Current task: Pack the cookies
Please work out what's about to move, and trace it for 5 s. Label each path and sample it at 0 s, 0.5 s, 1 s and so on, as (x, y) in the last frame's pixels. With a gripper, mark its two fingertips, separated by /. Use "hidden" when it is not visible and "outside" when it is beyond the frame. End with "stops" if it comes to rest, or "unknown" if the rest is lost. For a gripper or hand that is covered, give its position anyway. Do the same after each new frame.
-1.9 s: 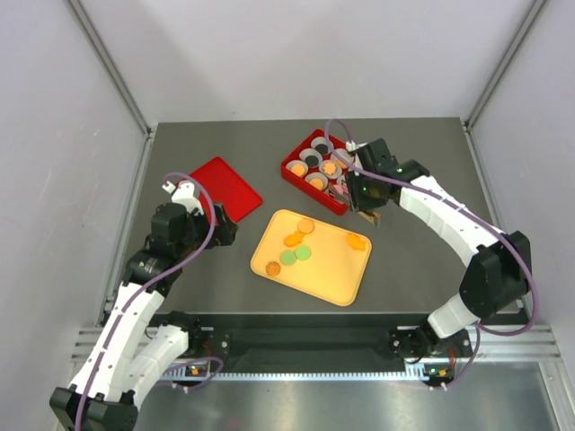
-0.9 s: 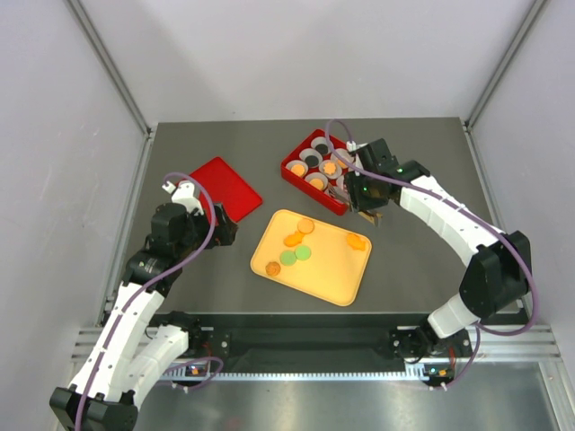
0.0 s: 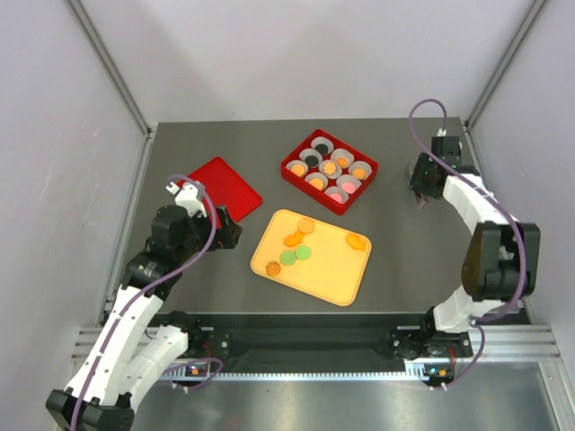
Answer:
red box lid: (218, 197) (218, 197) (218, 197) (218, 197) (218, 197) (218, 197) (221, 196) (226, 190) (238, 192) (259, 197) (275, 188)
metal tongs: (417, 185) (415, 199) stops
robot's left gripper: (212, 229)/(241, 228) (213, 230)/(242, 229) (213, 230)/(242, 229) (195, 227)/(224, 213) (184, 229)/(199, 215) (187, 213)/(190, 211) (189, 213)/(189, 213) (189, 199)/(189, 199) (203, 202)/(203, 202) (223, 203)/(223, 203) (232, 193)/(239, 190)
robot's right gripper: (412, 187)/(425, 192) (404, 201)/(429, 211) (409, 188)/(438, 201) (392, 172)/(420, 183) (363, 183)/(389, 190) (352, 184)/(376, 188) (330, 174)/(353, 176) (289, 181)/(310, 178) (269, 177)/(288, 175) (264, 175)/(277, 176) (277, 168)/(278, 168)

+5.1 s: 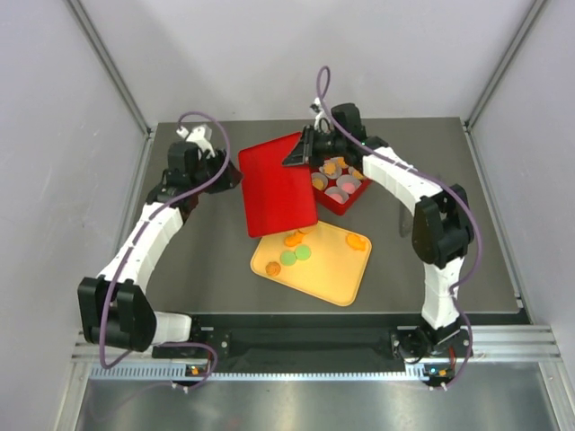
red box lid: (278, 185) (304, 171) (303, 164) (300, 168) (296, 170) (294, 169) (290, 162) (283, 145) (282, 129) (280, 139) (279, 141)
robot's left gripper: (229, 179)/(243, 176) (271, 184)/(294, 199) (279, 197)/(301, 219) (287, 188)/(306, 205) (291, 184)/(302, 196) (295, 187)/(296, 188) (293, 175)/(294, 177) (275, 165)/(277, 166) (269, 132)/(271, 132) (271, 141)/(273, 142) (271, 143)/(273, 143)
robot's right gripper: (284, 163)/(285, 164) (312, 152)/(313, 153) (315, 143)/(316, 145) (315, 145)/(316, 146) (313, 154)/(315, 156) (310, 152)/(311, 153) (309, 133)/(321, 143) (368, 121)/(381, 132) (366, 168)/(379, 176) (355, 186)/(368, 192) (354, 182)/(362, 185)

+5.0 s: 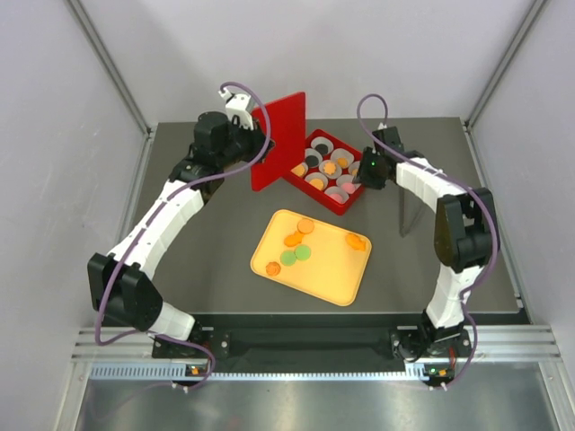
red box lid: (279, 141) (277, 143) (282, 147) (286, 149) (293, 151) (294, 150) (299, 151) (313, 158) (318, 161) (319, 164) (320, 166)
red cookie box with paper cups: (329, 171) (327, 172) (323, 174) (322, 175) (319, 177) stops
robot's left gripper: (271, 142)/(273, 143) (270, 144)/(271, 144) (273, 148)/(275, 148) (275, 144)/(276, 143) (279, 147)/(279, 146) (280, 146)/(281, 145) (284, 146)/(284, 145) (300, 155)/(300, 154) (304, 157)/(304, 156) stops
robot's right gripper: (354, 182)/(362, 185) (356, 188)/(360, 189) (358, 182)/(361, 183) (361, 177)/(362, 177) (357, 176)/(358, 175) (350, 171)/(360, 170) (362, 160)/(374, 162) (353, 168)/(373, 175) (345, 163)/(364, 171) (342, 169)/(359, 177) (342, 170)/(359, 178)

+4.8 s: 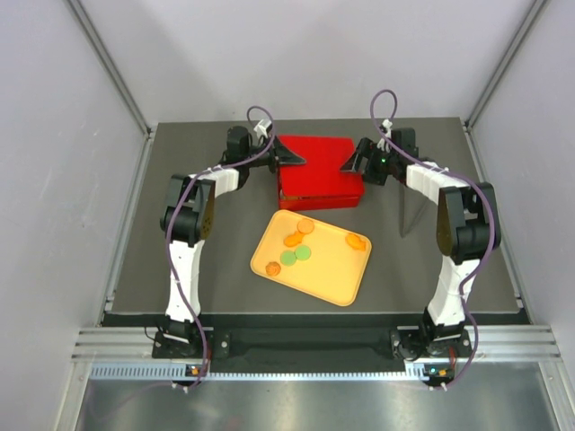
red box lid: (320, 166) (319, 167) (316, 169) (312, 170) (307, 171) (301, 170) stops
red cookie box with paper cups: (317, 178) (317, 178) (315, 178) (311, 178) (307, 178) (301, 178) stops
robot's left gripper: (305, 161)/(305, 160) (304, 162)/(305, 159) (297, 164)/(299, 159) (292, 167)/(295, 161) (288, 167)/(292, 159) (280, 164)/(288, 149) (273, 165)/(282, 150) (262, 169)/(273, 155) (253, 171)/(266, 159) (245, 179)/(261, 166) (256, 183)/(271, 170)
robot's right gripper: (342, 170)/(359, 178) (344, 171)/(358, 178) (344, 173)/(358, 179) (344, 177)/(358, 183) (343, 178)/(357, 184) (339, 181)/(355, 186) (333, 180)/(348, 185) (330, 176)/(346, 181) (328, 177)/(344, 181) (326, 175)/(342, 178) (323, 176)/(338, 179)

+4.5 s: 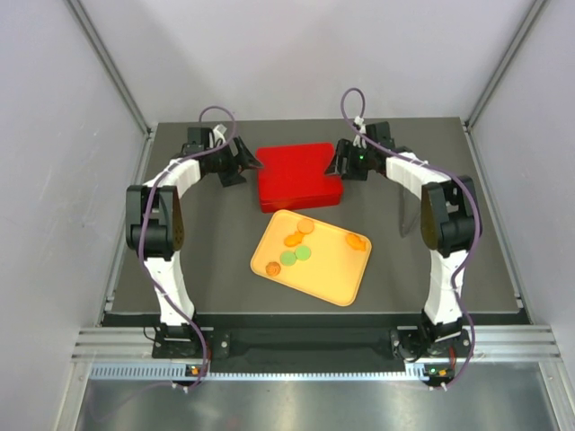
robot's left gripper: (246, 180)/(263, 167) (256, 183)/(272, 170) (258, 185)/(273, 173) (259, 187)/(272, 176) (259, 189)/(271, 178) (260, 188)/(271, 179) (260, 188)/(270, 179) (261, 188)/(269, 181) (261, 188)/(270, 182) (268, 188)/(276, 182) (262, 189)/(277, 177)
robot's right gripper: (325, 174)/(341, 178) (323, 176)/(338, 179) (322, 175)/(337, 178) (321, 177)/(337, 178) stops

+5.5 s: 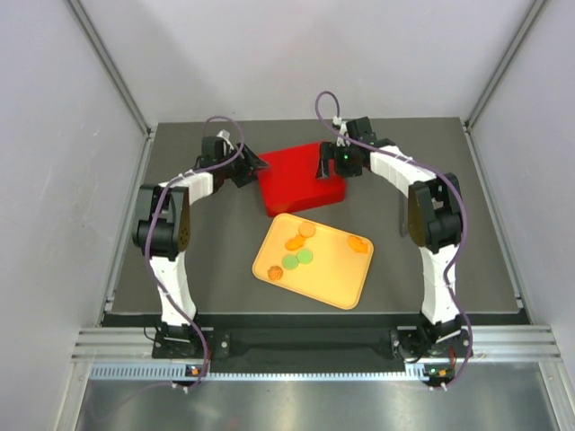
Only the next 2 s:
robot's left gripper: (257, 177)/(269, 166) (259, 166)/(263, 162) (258, 166)/(267, 160) (246, 148)/(262, 139) (239, 186)/(258, 182)
robot's right gripper: (316, 179)/(338, 177) (321, 185)/(336, 186) (321, 180)/(342, 183) (349, 146)/(375, 151) (375, 169)/(403, 174)

